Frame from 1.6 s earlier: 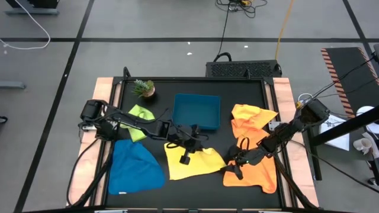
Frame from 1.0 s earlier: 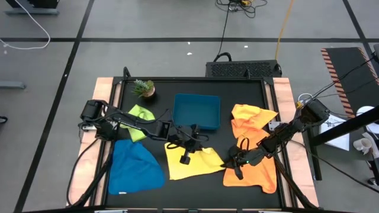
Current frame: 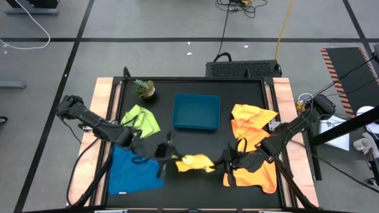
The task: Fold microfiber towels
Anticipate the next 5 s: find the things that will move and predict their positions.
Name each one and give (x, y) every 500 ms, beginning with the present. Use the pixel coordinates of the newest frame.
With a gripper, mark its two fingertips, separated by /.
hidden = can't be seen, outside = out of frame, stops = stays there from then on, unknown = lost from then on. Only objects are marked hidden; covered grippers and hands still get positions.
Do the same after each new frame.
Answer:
yellow towel: (194, 163) (192, 160) (190, 157) (189, 155) (187, 155) (185, 157) (182, 158) stops
left gripper: (183, 157)/(182, 158) (183, 149)/(182, 150) (183, 140)/(182, 141) (182, 134)/(182, 135) (178, 136)/(178, 137) (173, 145)/(172, 146) (168, 154)/(167, 156) (166, 163)/(165, 166) (164, 171)/(163, 177) (175, 171)/(173, 182) (173, 169)/(172, 179)
right gripper: (210, 166)/(210, 167) (210, 158)/(210, 160) (211, 150)/(211, 152) (211, 145)/(211, 146) (207, 150)/(207, 151) (200, 158)/(200, 160) (198, 163)/(198, 164) stops

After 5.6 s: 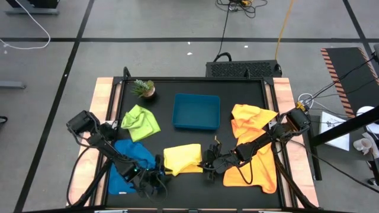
left gripper: (172, 170)/(172, 178) (174, 168)/(174, 176) (176, 167)/(174, 177) (177, 169)/(175, 177) (175, 170)/(174, 173) (170, 159)/(169, 160) (173, 148)/(172, 149) (176, 137)/(176, 138) (174, 137)/(174, 138) (170, 147)/(170, 148) (170, 162)/(169, 163)
right gripper: (197, 165)/(197, 166) (197, 165)/(197, 166) (197, 165)/(197, 166) (197, 165)/(197, 166) (197, 165)/(197, 166) (195, 164)/(195, 165) (199, 158)/(199, 160) (203, 150)/(203, 151) (203, 147)/(203, 149) (199, 154)/(199, 155) (199, 163)/(199, 164)

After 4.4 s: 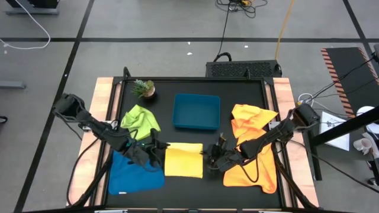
yellow towel: (184, 160) (183, 161) (183, 163) (181, 165) (180, 168) stops
left gripper: (171, 144)/(170, 146) (170, 159)/(169, 160) (170, 168)/(169, 170) (168, 173)/(166, 174) (167, 177)/(165, 179) (170, 183)/(164, 186) (170, 178)/(166, 182) (171, 173)/(168, 179) (175, 165)/(173, 171) (179, 160)/(178, 165) (180, 158)/(179, 164)
right gripper: (200, 152)/(200, 153) (199, 161)/(199, 162) (199, 168)/(199, 169) (201, 173)/(201, 177) (201, 170)/(201, 177) (197, 167)/(198, 175) (195, 165)/(196, 172) (194, 163)/(195, 170) (193, 160)/(194, 167) (194, 156)/(195, 163) (195, 152)/(197, 155)

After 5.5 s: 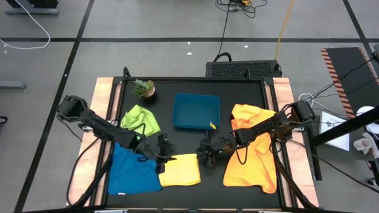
yellow towel: (179, 170) (179, 170) (179, 169) (181, 169) (182, 166) (184, 165) (186, 148) (190, 130) (192, 122) (193, 121) (195, 119)
left gripper: (177, 158)/(176, 160) (179, 157)/(178, 159) (181, 159)/(180, 160) (178, 159)/(177, 160) (173, 159)/(172, 160) (169, 162)/(168, 163) (173, 144)/(172, 145) (176, 125)/(175, 126) (178, 117)/(177, 118) (179, 116)/(179, 117) (181, 112)/(181, 114)
right gripper: (195, 150)/(197, 155) (194, 151)/(194, 158) (192, 156)/(193, 158) (194, 154)/(195, 156) (195, 153)/(196, 154) (197, 151)/(198, 153) (201, 142)/(201, 143) (207, 127)/(207, 128) (210, 119)/(210, 120) (210, 119)/(210, 120) (211, 116)/(211, 117)

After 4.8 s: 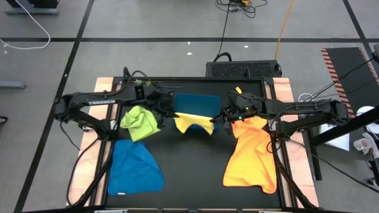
yellow towel: (194, 122) (196, 115) (195, 113) (195, 117) (195, 122) (195, 126) (196, 121) (195, 117) (194, 114) (193, 111) (192, 109)
left gripper: (180, 116)/(179, 117) (184, 107)/(183, 108) (184, 109)/(183, 110) (183, 112)/(182, 113) (182, 115)/(182, 116) (182, 118)/(181, 119) (183, 110)/(183, 111) (183, 107)/(182, 108) (182, 105)/(180, 107) (184, 101)/(182, 107) (184, 99)/(183, 108)
right gripper: (210, 120)/(210, 121) (213, 109)/(213, 111) (211, 111)/(211, 112) (212, 115)/(212, 116) (213, 119)/(213, 120) (213, 123)/(213, 124) (214, 113)/(214, 115) (213, 110)/(213, 111) (213, 107)/(213, 110) (218, 100)/(218, 106) (220, 106)/(220, 114)

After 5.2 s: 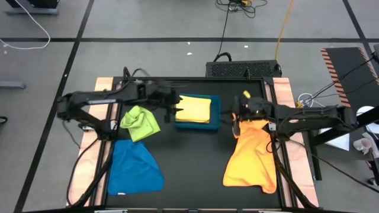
yellow towel: (192, 109) (192, 108) (191, 106) (189, 103) (189, 103) (190, 92) stops
teal plastic tray: (197, 112) (197, 110) (196, 108) (195, 105) (195, 104) (195, 93) stops
small orange towel: (250, 121) (250, 121) (250, 121) (250, 121) (250, 121) (250, 121) (250, 121) (250, 121) (250, 120) (240, 122) (221, 123)
left gripper: (183, 99)/(183, 109) (181, 112)/(181, 120) (180, 122)/(180, 129) (180, 122)/(180, 129) (180, 122)/(180, 129) (181, 123)/(180, 129) (181, 124)/(180, 130) (181, 124)/(180, 130) (181, 124)/(180, 130) (184, 126)/(183, 132) (189, 128)/(189, 134)
right gripper: (220, 113)/(220, 121) (214, 118)/(213, 126) (208, 121)/(207, 129) (205, 120)/(204, 129) (189, 120)/(189, 127) (191, 111)/(191, 118) (207, 114)/(212, 123) (221, 115)/(223, 123) (230, 116)/(230, 122) (226, 117)/(226, 119) (220, 114)/(220, 116)

